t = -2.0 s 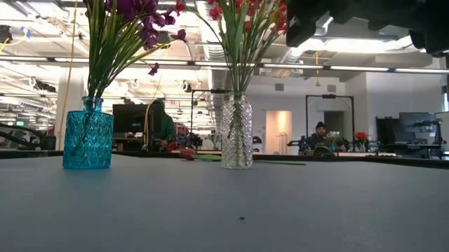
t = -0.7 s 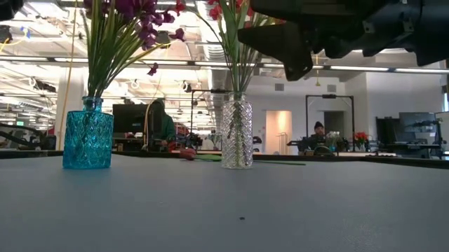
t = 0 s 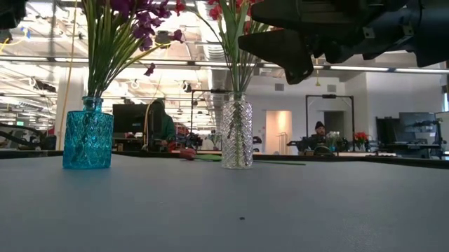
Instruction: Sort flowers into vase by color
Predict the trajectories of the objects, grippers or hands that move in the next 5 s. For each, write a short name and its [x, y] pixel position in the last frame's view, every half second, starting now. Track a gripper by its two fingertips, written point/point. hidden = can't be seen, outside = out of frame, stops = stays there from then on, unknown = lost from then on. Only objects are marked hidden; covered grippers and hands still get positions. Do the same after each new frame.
tulip with long green stem and leaf: [89, 39] [79, 48] [83, 49] [85, 51] [87, 53] [90, 55] [91, 52] [87, 47] [78, 43] [77, 42] [71, 40]
robot's left gripper: outside [82, 6]/[82, 6] [87, 8]/[87, 8] [88, 12]/[88, 12] [90, 22]/[90, 22] [96, 42]/[96, 42] [99, 62]/[99, 62] [93, 73]/[93, 73] [80, 85]/[83, 84] [74, 75]/[75, 70] [37, 87]/[29, 80]
robot's right gripper: [254, 15]/[241, 45] [254, 15]/[241, 45] [254, 15]/[241, 45] [254, 15]/[241, 45] [254, 16]/[241, 45] [254, 15]/[241, 45] [262, 33]/[248, 58] [292, 45]/[278, 63] [295, 120]/[295, 121] [283, 154]/[287, 154] [287, 176]/[288, 176]

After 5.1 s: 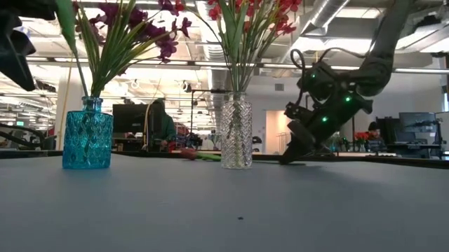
pink-red tulip: [224, 158] hidden hidden hidden hidden hidden hidden [214, 18] [214, 19] [213, 18] [209, 18]
robot's left gripper: [33, 88]/[24, 81] [30, 67]/[10, 51] outside outside outside outside outside outside outside outside outside
robot's right gripper: [289, 175]/[289, 175] [294, 134]/[294, 134] [310, 51]/[310, 51] outside outside outside outside outside outside outside outside

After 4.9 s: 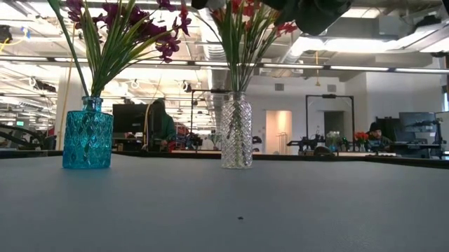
pink-red tulip: [213, 17] [196, 20] [193, 21] [173, 21] [154, 21] [150, 36] [161, 41] [147, 37] [139, 40] [126, 41] [116, 39]
robot's left gripper: outside outside outside outside outside [151, 23]/[151, 23] [158, 51]/[158, 51] [145, 37]/[145, 37] [138, 50]/[138, 50] [132, 39]/[132, 39] [129, 55]/[129, 55]

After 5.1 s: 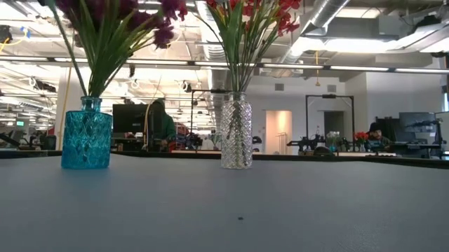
tulip with long green stem and leaf: [66, 39] [56, 40] [56, 40] [56, 40] [56, 40] [56, 40] [57, 40] [60, 40] [62, 40] [59, 40] [58, 40]
pink-red tulip: [114, 39] [107, 36] [103, 37] [100, 38] [96, 39] stops
robot's left gripper: [130, 53]/[130, 53] [116, 42]/[116, 42] outside [98, 32]/[98, 32] [104, 40]/[104, 40] [87, 34]/[87, 34] [98, 48]/[98, 48] [95, 46]/[95, 46] [96, 45]/[96, 45] [92, 32]/[92, 32] [97, 42]/[97, 42]

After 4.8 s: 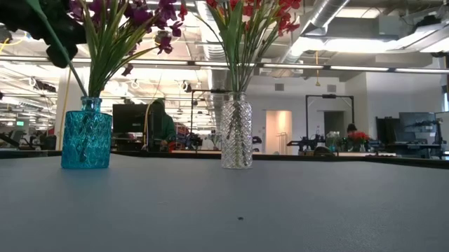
tulip with long green stem and leaf: [57, 40] [59, 40] [59, 40] [59, 40] [68, 40] [67, 40] [63, 40] [60, 40] stops
pink-red tulip: [95, 41] [93, 42] [89, 43] [91, 50] [93, 55] [96, 58] stops
robot's left gripper: [96, 40]/[96, 40] [94, 43]/[94, 43] [87, 48]/[87, 48] [87, 67]/[87, 67] [87, 79]/[87, 79] [93, 81]/[91, 75] [74, 69]/[71, 58] [65, 60]/[64, 52] [70, 78]/[70, 75] [90, 79]/[90, 79] [89, 99]/[89, 99]
robot's right gripper: outside outside outside outside outside outside outside outside [297, 25]/[285, 37] [305, 69]/[299, 76] [315, 75]/[309, 82]

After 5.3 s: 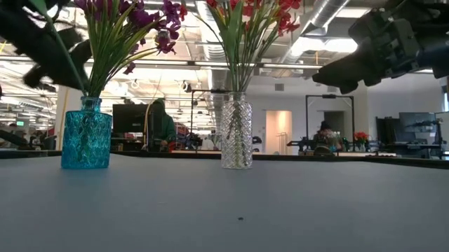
robot's left gripper: [93, 93]/[93, 93] [119, 95]/[119, 95] [118, 84]/[118, 84] [116, 88]/[116, 88] [115, 91]/[115, 91] [110, 102]/[110, 102] stops
robot's right gripper: [318, 73]/[312, 79] [328, 54]/[321, 63] [340, 55]/[331, 63] [342, 89]/[339, 91] [343, 110]/[341, 111] [353, 133]/[352, 133] stops

